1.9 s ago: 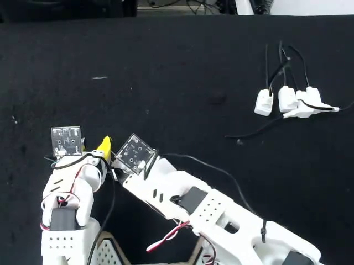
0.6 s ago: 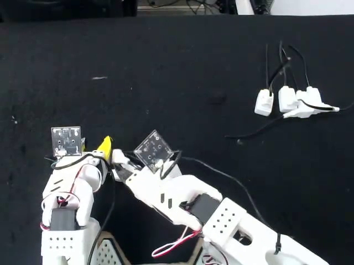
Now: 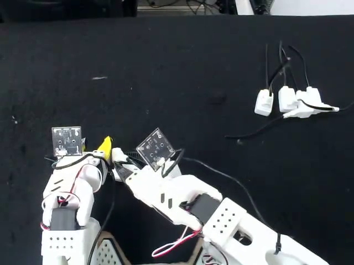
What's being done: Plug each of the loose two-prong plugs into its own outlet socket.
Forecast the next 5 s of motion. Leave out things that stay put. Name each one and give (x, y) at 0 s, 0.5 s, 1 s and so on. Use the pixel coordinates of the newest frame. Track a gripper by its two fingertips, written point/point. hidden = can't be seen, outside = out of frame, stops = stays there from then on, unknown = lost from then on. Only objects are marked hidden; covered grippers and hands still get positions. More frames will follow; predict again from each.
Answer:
white two-prong plug with black cord: (121, 157) (124, 162) hidden hidden hidden hidden (183, 176) (183, 176) (184, 180) (185, 184) (185, 187)
right gripper: (113, 161)/(124, 153) (121, 168)/(129, 158) (150, 178)/(155, 167) (180, 182)/(184, 171) (192, 177)/(195, 166) (193, 185)/(196, 174) (185, 182)/(188, 171) (184, 181)/(187, 170) (185, 185)/(188, 175) (185, 189)/(188, 178) (185, 192)/(188, 181)

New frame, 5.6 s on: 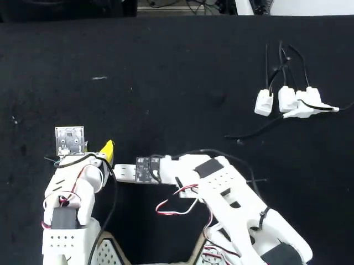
right gripper: (185, 196)/(188, 185) (187, 196)/(187, 185) (185, 197)/(187, 185) (183, 197)/(186, 186) (182, 197)/(186, 186) (182, 196)/(186, 185) (172, 190)/(176, 179) (148, 181)/(153, 171) (133, 177)/(139, 167) (131, 177)/(137, 167) (129, 175)/(135, 166)

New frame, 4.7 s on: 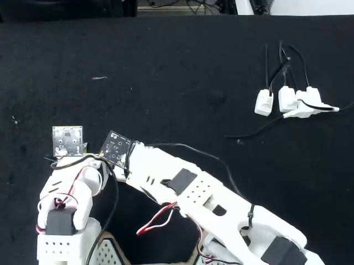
white two-prong plug with black cord: hidden hidden hidden (126, 160) (126, 159) (126, 157) (126, 156) (128, 158) (130, 160) (130, 166) (130, 176)
left gripper: (86, 144)/(110, 141) (87, 143)/(112, 141) (88, 143)/(113, 140) (88, 143)/(113, 140) (88, 143)/(113, 140) (89, 143)/(114, 140) (90, 144)/(115, 141) (93, 145)/(118, 144) (95, 147)/(121, 147) (95, 147)/(120, 148) (92, 147)/(118, 147)
right gripper: (130, 178)/(136, 168) (128, 174)/(134, 164) (127, 169)/(133, 160) (123, 166)/(131, 157) (123, 164)/(131, 155) (123, 163)/(131, 153) (123, 162)/(132, 153) (124, 164)/(133, 154) (126, 166)/(135, 155) (126, 166)/(136, 155) (125, 165)/(137, 153)

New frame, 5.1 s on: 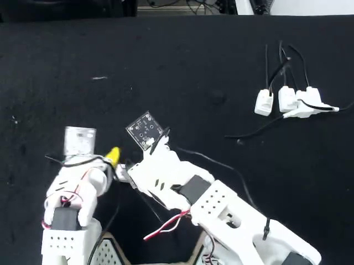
white two-prong plug with black cord: (130, 178) (128, 175) (124, 174) (118, 178) (112, 182) (109, 184) hidden hidden hidden (114, 176) hidden
left gripper: (91, 147)/(117, 147) (63, 145)/(87, 138) (46, 144)/(69, 133) (46, 144)/(69, 133) (46, 144)/(69, 133) (44, 145)/(66, 133) (38, 146)/(60, 133) (34, 147)/(56, 134) stops
right gripper: (125, 165)/(138, 153) (123, 170)/(136, 159) (122, 174)/(135, 164) (120, 175)/(133, 164) (118, 176)/(131, 165) (115, 179)/(127, 167) (111, 186)/(121, 174) (109, 188)/(118, 176) (112, 185)/(119, 174) (116, 185)/(123, 175) (124, 192)/(130, 182)

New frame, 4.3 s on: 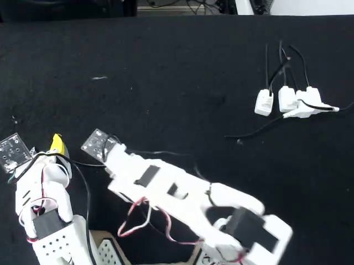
white two-prong plug with black cord: (114, 176) hidden hidden hidden hidden hidden (117, 168) (119, 167) (120, 165) stops
left gripper: (34, 147)/(56, 134) (33, 148)/(56, 134) (37, 147)/(59, 134) (53, 145)/(76, 134) (70, 142)/(93, 135) (82, 142)/(106, 139) stops
right gripper: (113, 182)/(120, 172) (121, 189)/(127, 179) (126, 193)/(132, 183) (120, 186)/(127, 176) (115, 179)/(122, 169) (115, 177)/(122, 167) (113, 172)/(119, 162) (114, 171)/(121, 161) (115, 168)/(123, 158) stops

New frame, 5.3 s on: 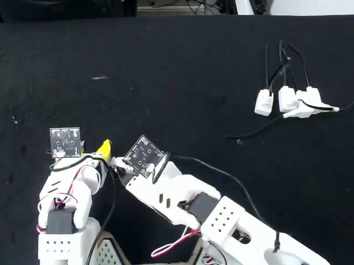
white two-prong plug with black cord: (122, 164) (128, 166) (128, 184) (126, 191) (124, 193) (136, 184) (168, 160) (178, 158) (177, 158) (171, 158) (169, 160)
left gripper: (84, 141)/(108, 139) (88, 145)/(113, 143) (75, 145)/(100, 140) (59, 146)/(84, 138) (44, 148)/(68, 136) (36, 149)/(58, 135) stops
right gripper: (117, 167)/(125, 158) (116, 163)/(121, 155) (124, 169)/(133, 155) (123, 179)/(134, 166) (120, 189)/(131, 178) (132, 186)/(142, 177) (165, 164)/(173, 155) (175, 163)/(183, 153) (178, 166)/(185, 156) (171, 166)/(180, 157) (169, 167)/(178, 159)

